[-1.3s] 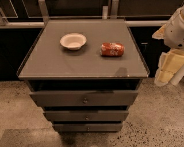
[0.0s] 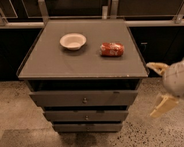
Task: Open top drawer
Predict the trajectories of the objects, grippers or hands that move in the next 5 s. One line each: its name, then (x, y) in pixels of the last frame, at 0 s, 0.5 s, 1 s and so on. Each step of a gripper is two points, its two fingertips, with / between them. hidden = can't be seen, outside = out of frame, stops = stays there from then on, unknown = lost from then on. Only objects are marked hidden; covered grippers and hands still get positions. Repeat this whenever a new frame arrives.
robot gripper with yellow fingers: (147, 65)/(152, 116) (125, 86)/(127, 130) (111, 96)/(110, 134) (114, 94)/(111, 132) (118, 88)/(114, 127) (119, 86)/(114, 121) (119, 83)/(113, 116) (118, 82)/(111, 113) (118, 84)/(112, 116) (118, 88)/(114, 121) (118, 89)/(114, 124)

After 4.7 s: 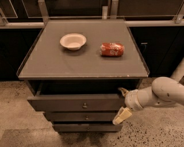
grey drawer with metal knob: (84, 98) (84, 99) (84, 99) (84, 100) (83, 101) (83, 101) (83, 101) (83, 102) (83, 102) (83, 103) (83, 105)
robot gripper with yellow fingers: (118, 89)/(114, 123) (118, 90)/(114, 124) (119, 91)/(115, 126) (119, 92)/(115, 127) (118, 89)/(115, 124) (117, 87)/(114, 121) (118, 89)/(115, 123) (117, 90)/(115, 123) (116, 89)/(114, 121) (117, 93)/(114, 127) (119, 97)/(114, 132)

